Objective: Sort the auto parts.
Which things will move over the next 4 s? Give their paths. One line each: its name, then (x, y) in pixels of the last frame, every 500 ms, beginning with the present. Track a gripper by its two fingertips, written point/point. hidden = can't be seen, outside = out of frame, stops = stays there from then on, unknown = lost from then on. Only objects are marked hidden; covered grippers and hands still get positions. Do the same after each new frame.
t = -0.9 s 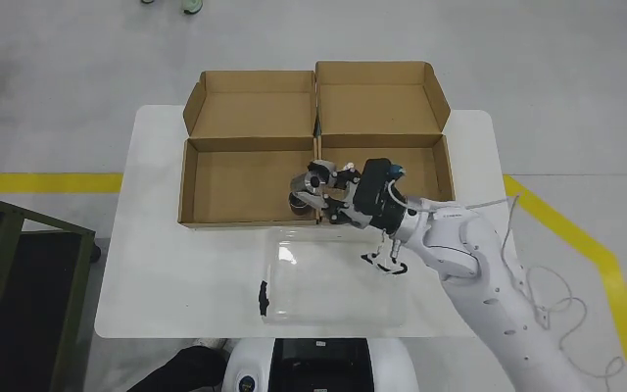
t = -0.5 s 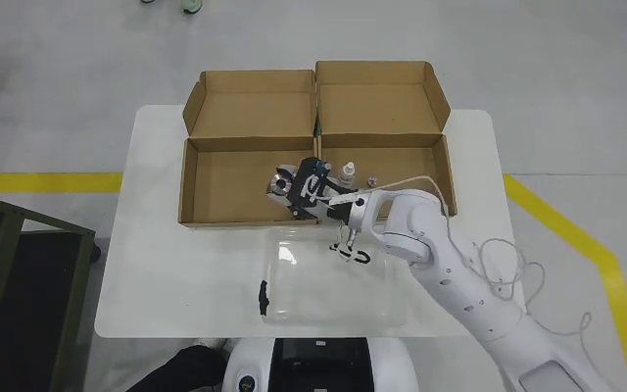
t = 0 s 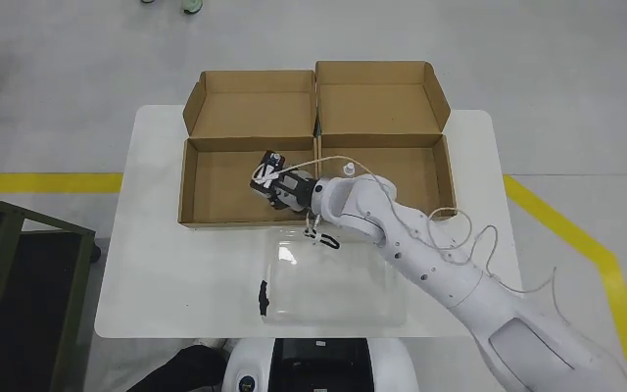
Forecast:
robot's right gripper: (256, 188)/(263, 173) (254, 194)/(260, 180) (256, 200)/(264, 183) (232, 202)/(259, 146) (264, 198)/(304, 134) (356, 203)/(409, 154) (416, 217)/(476, 181) (435, 217)/(497, 189) (435, 217)/(497, 189)

